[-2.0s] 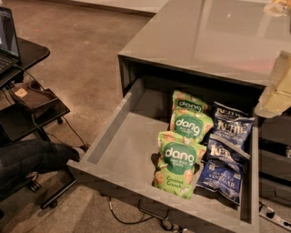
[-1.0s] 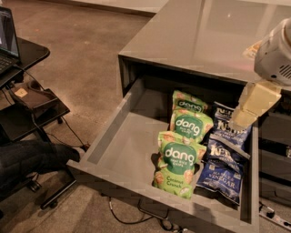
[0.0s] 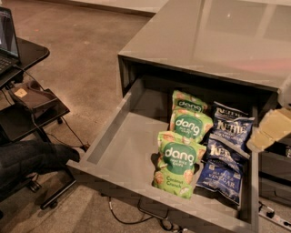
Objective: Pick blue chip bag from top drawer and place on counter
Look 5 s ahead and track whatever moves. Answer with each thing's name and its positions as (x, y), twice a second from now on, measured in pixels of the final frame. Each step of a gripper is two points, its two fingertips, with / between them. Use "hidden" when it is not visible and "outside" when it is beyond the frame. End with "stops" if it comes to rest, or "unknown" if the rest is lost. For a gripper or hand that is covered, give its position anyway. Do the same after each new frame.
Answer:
robot gripper: (251, 147)/(279, 92) (257, 148)/(288, 99) (254, 152)/(288, 106) (251, 158)/(284, 118) (249, 160)/(282, 122) (239, 165)/(268, 128) (232, 169)/(259, 132) (226, 168)/(251, 131) (223, 167)/(246, 130) (225, 165)/(249, 130) (227, 164)/(252, 130)

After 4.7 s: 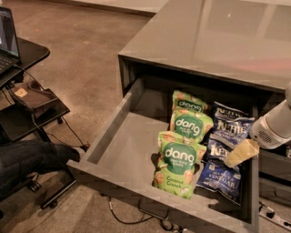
robot gripper: (226, 164)/(251, 130) (227, 164)/(252, 130) (227, 165)/(252, 130) (226, 166)/(250, 132) (223, 168)/(248, 136) (223, 167)/(248, 136) (222, 167)/(247, 136) (219, 167)/(243, 137) (215, 167)/(236, 140) (213, 168)/(232, 145) (215, 166)/(230, 148)

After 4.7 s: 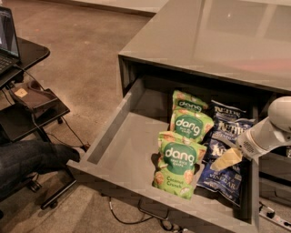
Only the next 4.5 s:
blue Kettle chip bag: (223, 170) (224, 169) (225, 168) (226, 165) (231, 157) (234, 148) (244, 142) (242, 141) (218, 152) (194, 161)
robot gripper: (212, 168)/(231, 147) (216, 165)/(230, 148) (221, 161)/(229, 150) (224, 156)/(229, 149) (231, 148)/(235, 142) (235, 139)/(240, 134) (247, 133)/(252, 128) (246, 133)/(251, 128) (220, 143)/(225, 137) (194, 152)/(199, 146)

